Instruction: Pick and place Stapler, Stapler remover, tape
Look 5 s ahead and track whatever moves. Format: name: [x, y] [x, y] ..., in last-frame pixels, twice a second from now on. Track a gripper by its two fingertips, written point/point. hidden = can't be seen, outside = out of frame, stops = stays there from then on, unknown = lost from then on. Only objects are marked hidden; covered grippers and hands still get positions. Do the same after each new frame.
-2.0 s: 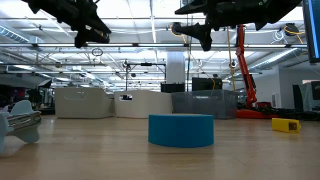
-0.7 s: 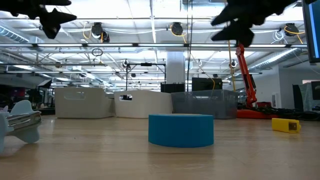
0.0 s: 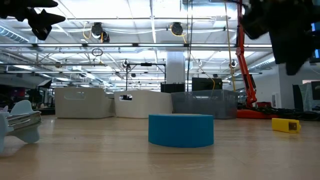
small yellow stapler: [286, 125] [286, 125] [286, 125] [286, 125] [286, 125] [286, 125] [287, 126] [293, 126] [284, 121] [265, 114] [243, 103]
robot's right gripper: [279, 65]/[291, 75] [275, 68]/[296, 78] [267, 62]/[286, 74] [263, 91]/[289, 104] [275, 97]/[300, 109] [272, 107]/[296, 116] [275, 117]/[299, 125] [281, 125]/[304, 131] [291, 129]/[310, 134] [277, 126]/[285, 128] [226, 100]/[231, 104]

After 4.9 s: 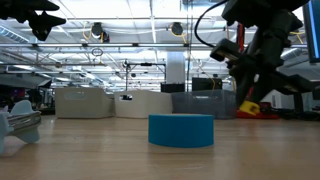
small yellow stapler: [250, 107] [217, 83] [185, 59] [165, 42] [164, 36] [163, 33] [163, 34] [163, 65] [162, 111] hidden hidden
robot's left gripper: [66, 22]/[59, 10] [78, 15]/[74, 2] [116, 29]/[115, 16] [141, 30]/[140, 15] [162, 29]/[162, 14] [159, 38]/[160, 23] [159, 35]/[158, 20] [158, 41]/[158, 26] [148, 53]/[149, 38] [141, 47]/[141, 32] [130, 24]/[129, 11]
robot's right gripper: [239, 108]/[245, 111] [180, 69]/[183, 73] [166, 46]/[168, 50] [164, 35]/[165, 40] [163, 29]/[164, 34] [163, 29]/[164, 33] [163, 28]/[163, 32] [163, 29]/[163, 32] [164, 34]/[164, 38] stops

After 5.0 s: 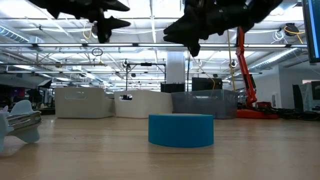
robot's left gripper: [130, 24]/[129, 11] [110, 7]/outside [106, 12]/outside [107, 14]/[105, 2] stops
robot's right gripper: [164, 33]/[164, 39] [167, 48]/[167, 55] [156, 80]/[156, 81] [161, 97]/[159, 98] [164, 112]/[163, 110] [160, 110]/[157, 105] [162, 119]/[157, 112] [169, 120]/[162, 113] [167, 117]/[160, 110] [167, 116]/[159, 109] [167, 119]/[158, 112]

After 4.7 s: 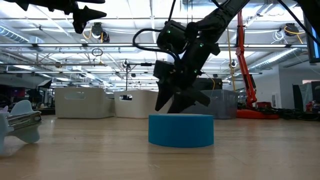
robot's right gripper: [167, 118]/[158, 111] [168, 122]/[158, 114] [167, 121]/[160, 115] [166, 121]/[162, 117] [171, 123]/[168, 120] [169, 116]/[165, 114] [169, 111]/[163, 108] [174, 116]/[165, 112] [169, 120]/[161, 116] [172, 121]/[165, 118] [175, 122]/[167, 119]

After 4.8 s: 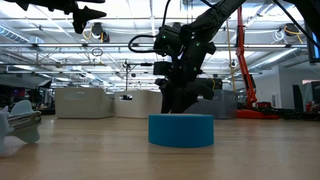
small yellow stapler: hidden hidden hidden [159, 68] [156, 42] [154, 16] [152, 18] [150, 19] [148, 21] [146, 23] [144, 24]
robot's left gripper: [107, 14]/[105, 2] [107, 14]/[105, 2] [107, 14]/[105, 2] [120, 21]/[120, 7] [140, 13]/outside [141, 10]/outside [145, 23]/[144, 12] [145, 22]/[145, 11] [144, 28]/[145, 16] [143, 31]/[144, 20] [144, 28]/[146, 16]
robot's right gripper: [175, 122]/[167, 119] [174, 122]/[169, 119] [173, 117]/[171, 116] [163, 71]/[162, 71] [156, 31]/[156, 34] [157, 16]/[156, 21] [155, 12]/[155, 17] [151, 23]/[151, 27] [149, 19]/[149, 23] [146, 22]/[147, 27] [146, 22]/[146, 26]

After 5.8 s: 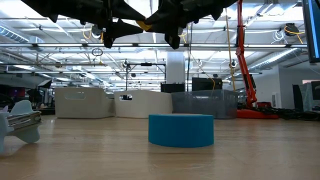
small yellow stapler: [144, 24] [139, 30] [134, 36] [130, 39] hidden hidden hidden hidden hidden hidden hidden
robot's left gripper: [144, 30]/[145, 19] [144, 24]/[145, 21] [143, 29]/[144, 26] [117, 45]/[118, 43] [99, 76]/[101, 75] [98, 88]/[100, 88] [101, 92]/[103, 92] [95, 97]/[97, 97] [96, 101]/[99, 100] [95, 100]/[99, 100] [95, 87]/[103, 86]
robot's right gripper: [146, 23]/[146, 27] [146, 23]/[146, 28] [147, 23]/[148, 34] [159, 43]/[161, 55] [161, 46]/[163, 57] [162, 44]/[163, 54] stops

